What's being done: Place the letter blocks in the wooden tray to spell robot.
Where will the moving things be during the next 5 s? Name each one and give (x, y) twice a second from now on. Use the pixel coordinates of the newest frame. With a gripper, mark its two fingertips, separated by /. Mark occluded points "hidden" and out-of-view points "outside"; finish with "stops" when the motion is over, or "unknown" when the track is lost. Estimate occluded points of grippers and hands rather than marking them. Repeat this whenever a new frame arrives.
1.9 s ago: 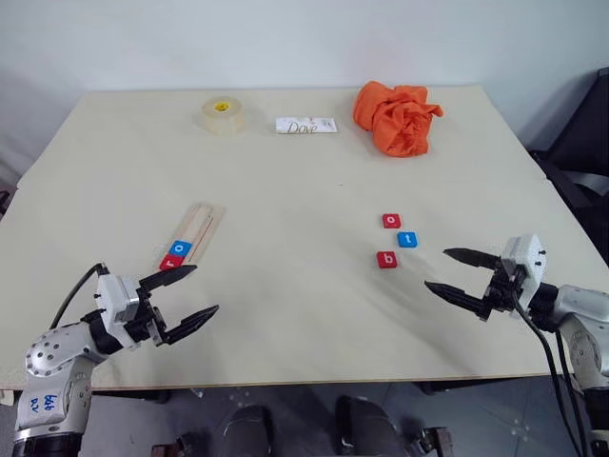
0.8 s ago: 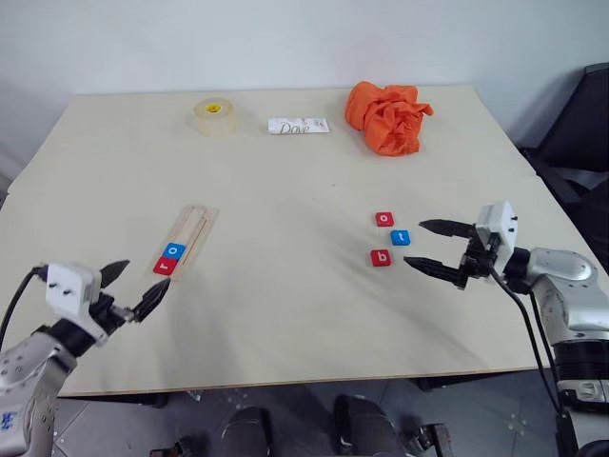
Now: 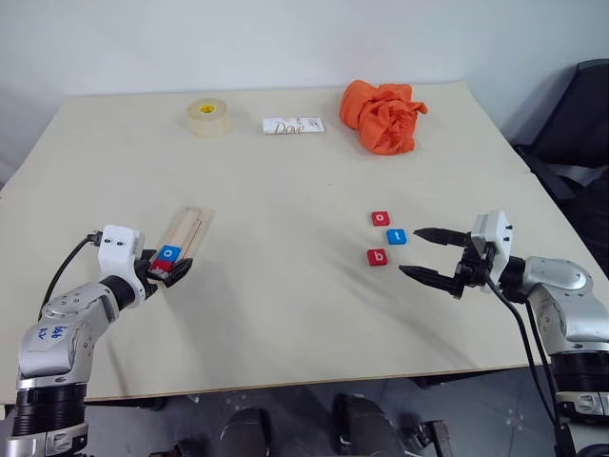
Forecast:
wooden tray: (178, 244) (177, 245) (176, 245) (183, 245) (203, 244) (223, 242) (273, 266) (324, 297) (328, 301) stops
red letter r block: (162, 268) (160, 269) (158, 270) (164, 270) (181, 268) (199, 266) (241, 279) (285, 296) stops
blue letter o block: (168, 253) (167, 254) (165, 255) (172, 255) (192, 254) (212, 253) (258, 271) (304, 295) (308, 297) stops
left gripper: (158, 251)/(192, 259) (151, 255)/(186, 261) (144, 259)/(180, 263) (148, 259)/(184, 264) (172, 255)/(203, 268) (195, 252)/(222, 271) (246, 263)/(260, 293) (295, 282)/(297, 318) (300, 282)/(302, 322) (272, 258)/(276, 304) (267, 265)/(269, 311)
right gripper: (413, 232)/(399, 268) (414, 230)/(399, 265) (415, 228)/(400, 263) (416, 228)/(401, 262) (418, 228)/(403, 263) (419, 228)/(405, 264) (429, 238)/(416, 277) (441, 254)/(426, 294) (442, 252)/(425, 291) (446, 236)/(418, 263) (433, 241)/(403, 264)

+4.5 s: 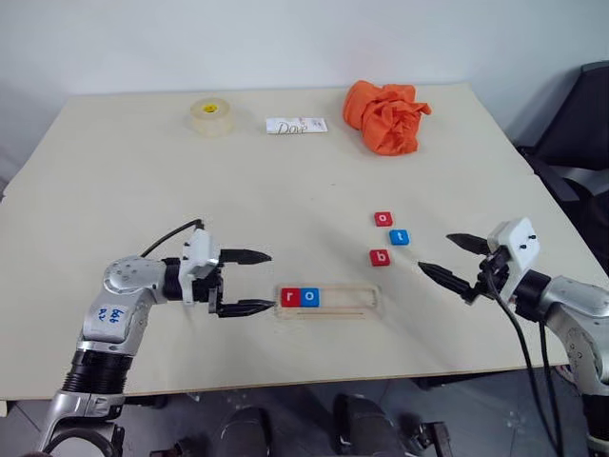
red letter b block: (378, 257) (378, 257) (378, 257) (378, 257) (381, 255) (383, 253) (415, 272) (421, 280) (421, 281) (421, 281) (414, 272)
left gripper: (272, 258)/(276, 304) (267, 265)/(269, 311) (262, 271)/(261, 318) (260, 276)/(258, 325) (259, 276)/(258, 325) (258, 275)/(258, 325) (260, 273)/(259, 322) (261, 273)/(259, 322) (261, 280)/(260, 329) (257, 284)/(258, 334) (254, 280)/(256, 331)
right gripper: (446, 236)/(418, 263) (433, 241)/(403, 264) (420, 245)/(388, 265) (399, 246)/(366, 259) (396, 247)/(370, 258) (394, 247)/(374, 256) (424, 269)/(406, 276) (441, 270)/(406, 281) (437, 268)/(420, 301) (423, 264)/(418, 297) (414, 262)/(411, 283)

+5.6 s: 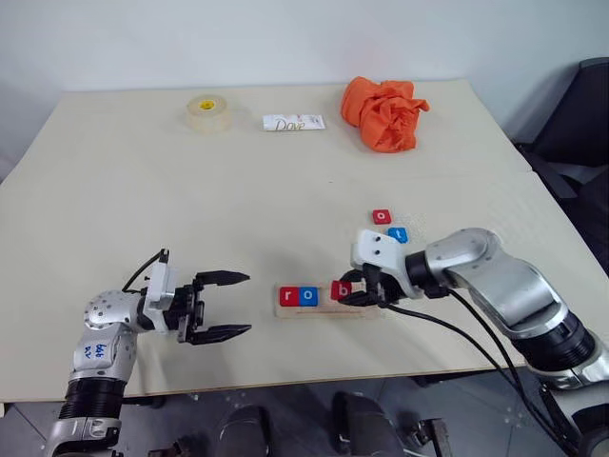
red letter b block: (341, 290) (338, 292) (330, 291) (328, 293) (327, 289) stops
left gripper: (250, 277)/(252, 327) (250, 285)/(253, 335) (250, 282)/(254, 332) (250, 280)/(254, 331) (251, 278)/(256, 328) (251, 274)/(257, 324) (252, 277)/(257, 326) (252, 279)/(257, 328) (248, 270)/(253, 319) (244, 262)/(248, 309) (244, 267)/(249, 314)
right gripper: (340, 280)/(338, 301) (337, 282)/(334, 302) (329, 282)/(327, 302) (326, 281)/(323, 310) (327, 282)/(323, 313) (329, 298)/(326, 302) (330, 291)/(328, 295) (331, 284)/(329, 288) (393, 263)/(377, 277) (454, 243)/(425, 267) (435, 230)/(405, 251)

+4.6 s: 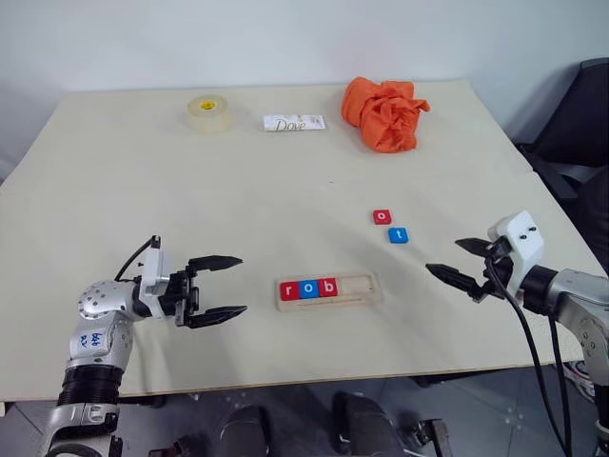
red letter o block: (382, 218) (380, 217) (379, 217) (382, 219) (398, 235) (414, 251) (420, 265) (413, 269) (407, 274) (393, 267) (376, 259)
left gripper: (243, 260)/(247, 307) (245, 268)/(249, 316) (247, 277)/(251, 326) (249, 281)/(253, 330) (250, 274)/(253, 323) (252, 268)/(253, 316) (253, 269)/(254, 317) (253, 272)/(254, 321) (254, 275)/(255, 325) (243, 281)/(246, 331) (230, 284)/(236, 334)
right gripper: (455, 242)/(425, 265) (430, 227)/(400, 247) (405, 212)/(375, 230) (391, 207)/(362, 222) (407, 227)/(383, 239) (423, 246)/(404, 255) (426, 259)/(410, 273) (418, 260)/(406, 285) (410, 261)/(402, 297) (393, 256)/(387, 285) (374, 249)/(371, 271)

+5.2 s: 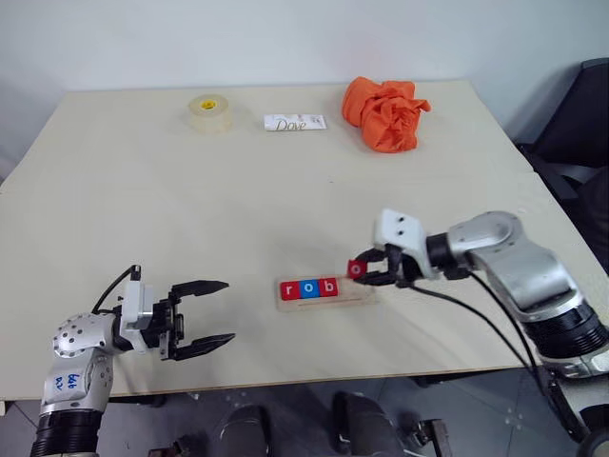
red letter o block: (357, 269) (352, 275) (348, 281) (348, 292) (350, 298) (350, 298) (349, 300) (348, 302) (348, 302) (348, 302) (349, 295)
left gripper: (229, 285)/(236, 334) (231, 286)/(238, 335) (232, 286)/(239, 336) (233, 285)/(241, 335) (236, 282)/(244, 331) (240, 279)/(248, 329) (241, 279)/(249, 328) (239, 281)/(249, 329) (237, 284)/(245, 333) stops
right gripper: (355, 259)/(353, 280) (351, 265)/(349, 286) (347, 270)/(345, 291) (341, 268)/(343, 301) (340, 259)/(342, 297) (345, 266)/(344, 283) (346, 279)/(344, 283) (346, 289)/(344, 293) (349, 318)/(347, 323) (351, 330)/(349, 335) (353, 319)/(351, 324)

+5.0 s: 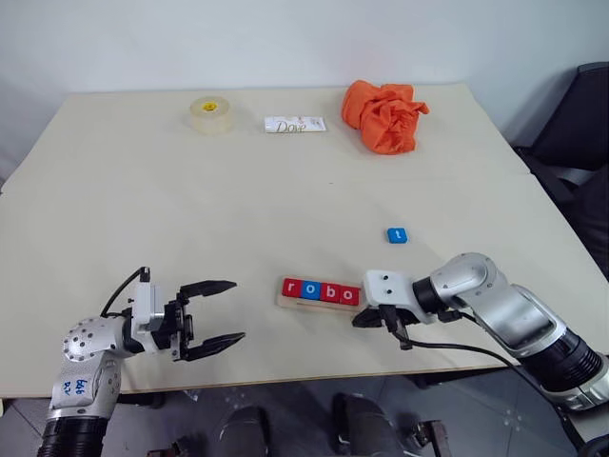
blue letter t block: (397, 235) (397, 235) (397, 235) (397, 235) (397, 235) (395, 235) (393, 235) (392, 232) (400, 238) (407, 260) (414, 282)
left gripper: (237, 284)/(245, 333) (237, 277)/(245, 326) (236, 270)/(245, 316) (236, 262)/(243, 308) (240, 263)/(247, 309) stops
right gripper: (353, 319)/(351, 324) (356, 312)/(354, 317) (399, 277)/(392, 294) (437, 258)/(416, 281) (429, 228)/(399, 247) (407, 218)/(375, 234) (402, 226)/(371, 239) (401, 227)/(378, 237) (409, 234)/(389, 242) (417, 256)/(395, 263) (424, 277)/(401, 284)

